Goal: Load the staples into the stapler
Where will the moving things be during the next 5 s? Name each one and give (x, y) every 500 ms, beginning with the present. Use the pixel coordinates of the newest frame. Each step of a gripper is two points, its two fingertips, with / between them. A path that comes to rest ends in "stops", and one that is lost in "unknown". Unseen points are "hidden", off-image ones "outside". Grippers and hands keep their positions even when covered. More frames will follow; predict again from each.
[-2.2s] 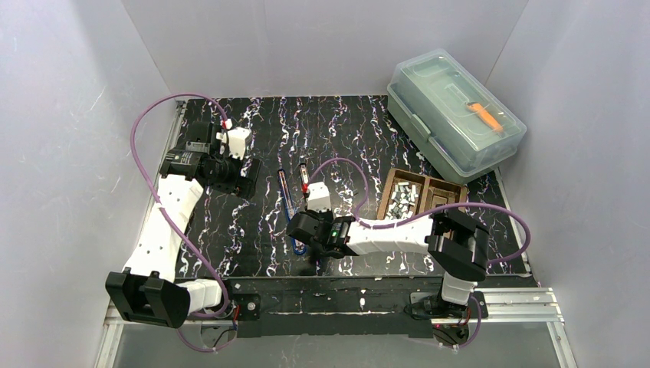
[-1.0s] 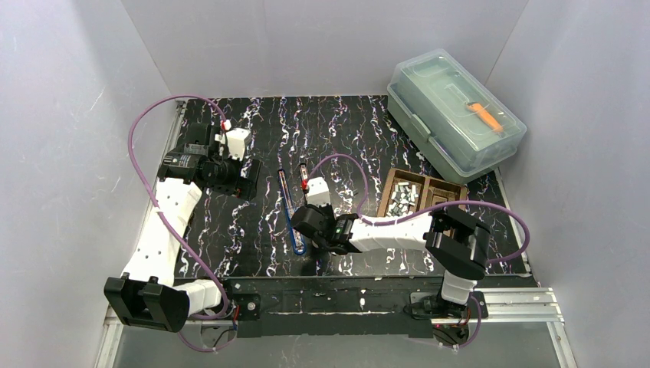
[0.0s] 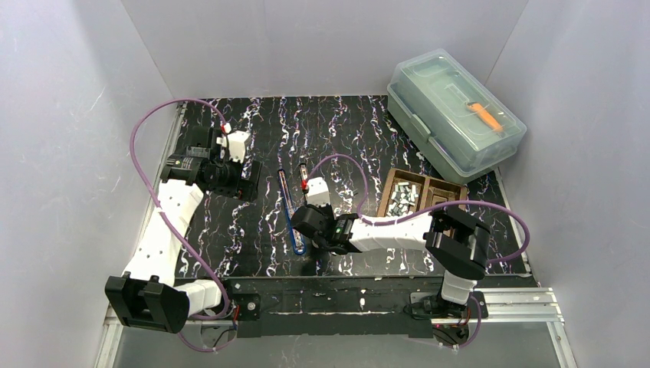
right gripper: (316, 233)/(321, 232) (315, 233)/(320, 232) (315, 234)/(320, 233) (315, 234)/(320, 233) (315, 235)/(320, 234) (315, 235)/(320, 234) (315, 236)/(321, 235) (315, 236)/(322, 235) (315, 237)/(324, 236) (322, 226)/(331, 225) (336, 212)/(345, 213)

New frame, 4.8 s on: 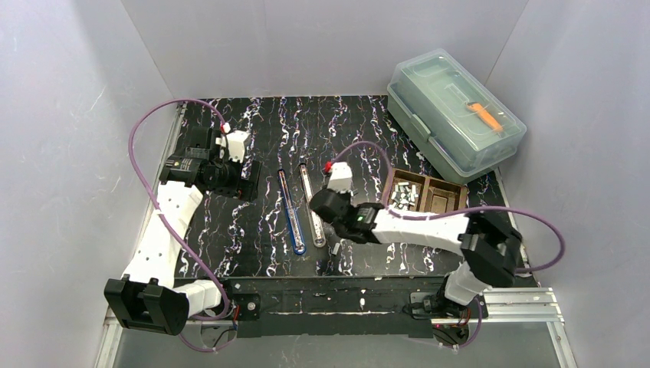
right gripper: (326, 220)/(335, 220) (346, 205)/(355, 206) (353, 200)/(362, 201) (351, 214)/(359, 215) (350, 226)/(357, 226) (348, 234)/(354, 234) (342, 231)/(348, 231) (337, 227)/(342, 227) (325, 230)/(330, 230) (316, 232)/(321, 232) (314, 234)/(319, 234)

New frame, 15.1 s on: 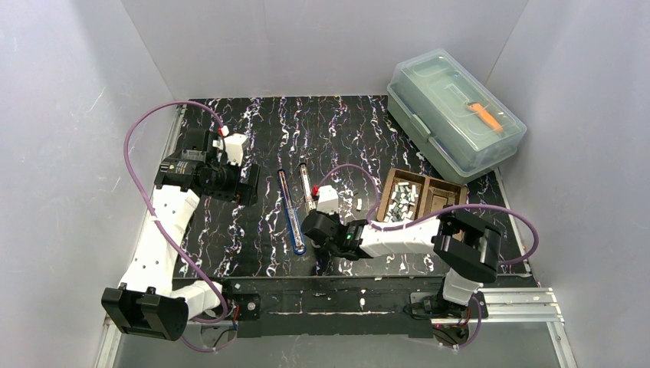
left gripper: (255, 172)/(249, 201) (255, 172)/(249, 201) (255, 172)/(249, 201) (255, 172)/(249, 201) (255, 173)/(249, 203) (254, 178)/(249, 208) (252, 183)/(247, 212) stops
right gripper: (319, 238)/(324, 238) (319, 234)/(324, 234) (317, 231)/(322, 231) (318, 228)/(323, 228) (328, 228)/(335, 228) (333, 243)/(342, 244) (332, 247)/(341, 248) (330, 248)/(337, 249) (327, 247)/(332, 248) stops

